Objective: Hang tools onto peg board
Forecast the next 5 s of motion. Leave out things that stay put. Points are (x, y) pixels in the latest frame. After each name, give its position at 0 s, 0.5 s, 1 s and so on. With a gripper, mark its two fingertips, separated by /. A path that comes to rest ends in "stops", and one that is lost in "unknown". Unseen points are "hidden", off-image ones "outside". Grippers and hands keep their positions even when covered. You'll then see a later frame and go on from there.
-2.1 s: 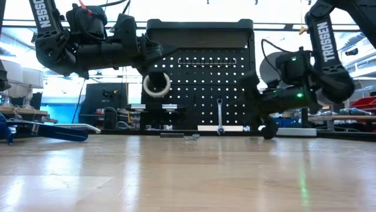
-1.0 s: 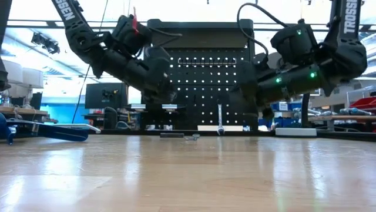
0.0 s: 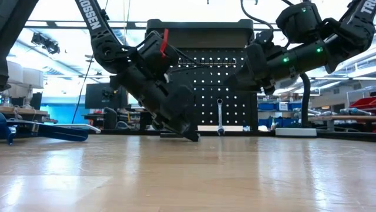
silver combination wrench: (193, 138) (198, 139) (203, 140) (205, 141) (206, 141) (207, 141) (208, 141) (208, 139) (208, 137) stops
robot's left gripper: (194, 144)/(194, 144) (203, 131)/(203, 131) (214, 113)/(214, 113) (216, 121)/(216, 121) (219, 138)/(219, 138) (221, 135)/(221, 135) (221, 132)/(221, 132) (220, 140)/(220, 140) stops
robot's right gripper: (224, 83)/(229, 88) (225, 82)/(229, 87) (232, 71)/(234, 77) (233, 66)/(236, 72) (233, 65)/(236, 71) (238, 66)/(238, 71) (238, 66)/(239, 72) (239, 69)/(240, 75) (248, 112)/(243, 107) (214, 121)/(214, 116) (210, 129)/(209, 123)

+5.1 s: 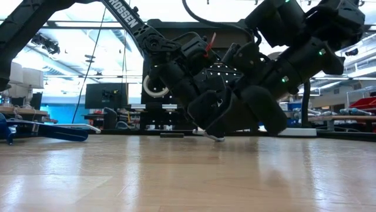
robot's left gripper: (219, 143)/(219, 143) (220, 142)/(220, 142) (220, 142)/(220, 142) (221, 142)/(221, 142) (225, 142)/(225, 142) (228, 128)/(228, 128) (220, 122)/(220, 122) (210, 124)/(210, 124) (185, 126)/(185, 126) (176, 134)/(170, 141) (190, 123)/(181, 136)
robot's right gripper: (210, 130)/(209, 123) (216, 139)/(210, 128) (210, 134)/(205, 126) (217, 126)/(216, 125) (235, 128)/(235, 127) (235, 127)/(235, 127) (230, 127)/(230, 127) (228, 139)/(228, 139) (229, 145)/(229, 145) stops

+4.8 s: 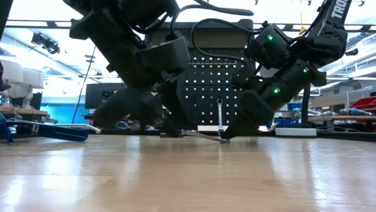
silver combination wrench: (206, 136) (206, 136) (211, 129) (219, 124) (223, 101) (231, 83) (238, 64) (240, 57) (240, 53) stops
robot's left gripper: (187, 122)/(177, 135) (196, 131)/(188, 144) (198, 127)/(197, 130) (205, 116)/(205, 117) (215, 93)/(215, 93) (222, 64)/(223, 65) (230, 56)/(230, 56) (228, 47)/(228, 48) (227, 50)/(227, 51) stops
robot's right gripper: (228, 144)/(228, 144) (227, 144)/(227, 144) (227, 143)/(227, 143) (229, 95)/(231, 96) (254, 78)/(256, 79) (253, 70)/(255, 76) (243, 54)/(245, 63) (234, 45)/(235, 59) (222, 44)/(223, 54) stops

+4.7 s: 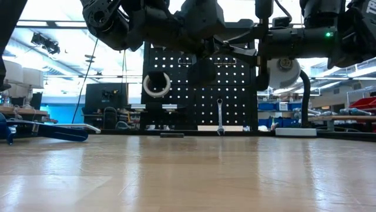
silver combination wrench: (240, 51) (240, 50) (238, 48) (237, 46) (235, 52) (232, 64) (238, 67) (247, 69) (253, 74) (253, 68) (248, 69)
robot's left gripper: (226, 49)/(226, 50) (225, 47)/(226, 48) (225, 45)/(225, 46) (221, 43)/(223, 51) (217, 50)/(224, 61) (210, 69)/(219, 76) (219, 82)/(228, 84) (224, 86)/(232, 84) (232, 79)/(237, 73) (245, 52)/(249, 41) (248, 44)/(248, 43)
robot's right gripper: (224, 43)/(224, 51) (225, 40)/(225, 50) (225, 42)/(226, 48) (224, 45)/(225, 47) (224, 51)/(224, 53) (222, 70)/(223, 72) (228, 72)/(229, 74) (237, 69)/(238, 70) (253, 91)/(253, 92) (244, 76)/(244, 77) (241, 75)/(240, 77)

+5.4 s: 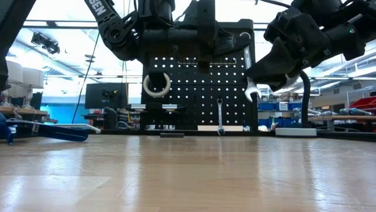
silver combination wrench: (248, 67) (250, 57) (249, 54) (248, 52) (247, 53) (247, 54) (241, 71) (231, 71) (212, 56) (206, 55) (206, 55)
robot's left gripper: (248, 41)/(248, 41) (247, 32)/(247, 31) (246, 31)/(246, 31) (244, 35)/(247, 29) (230, 48)/(236, 42) (202, 55)/(206, 51) (188, 60)/(191, 54) (186, 60)/(187, 53) (203, 60)/(203, 51) (205, 53)/(205, 43) (205, 37)/(206, 31)
robot's right gripper: (247, 73)/(244, 80) (251, 77)/(249, 84) (251, 81)/(250, 83) (247, 76)/(246, 77) (249, 71)/(249, 72) (246, 66)/(246, 67) (237, 89)/(237, 90) (224, 86)/(224, 87) (207, 73)/(207, 74) (203, 74)/(203, 75) (204, 76)/(204, 78)

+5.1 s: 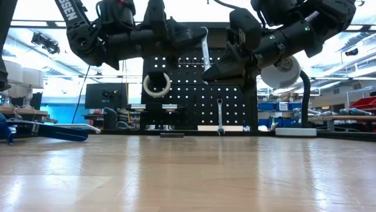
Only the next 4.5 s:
silver combination wrench: (206, 55) (201, 49) (197, 43) (197, 41) (197, 40) (208, 52) (227, 72) (245, 94) stops
robot's left gripper: (206, 34)/(206, 32) (196, 29)/(196, 28) (190, 19)/(190, 18) (191, 15)/(191, 14) (191, 14)/(191, 13) (192, 36)/(194, 27) (187, 58)/(189, 48) (188, 54)/(189, 44) stops
robot's right gripper: (204, 77)/(205, 78) (201, 63)/(204, 69) (208, 49)/(211, 57) (202, 55)/(204, 61) (203, 53)/(203, 54) (212, 56)/(213, 57) (229, 82)/(230, 83) (243, 102)/(244, 103) (241, 99)/(242, 101) (240, 98)/(240, 100)

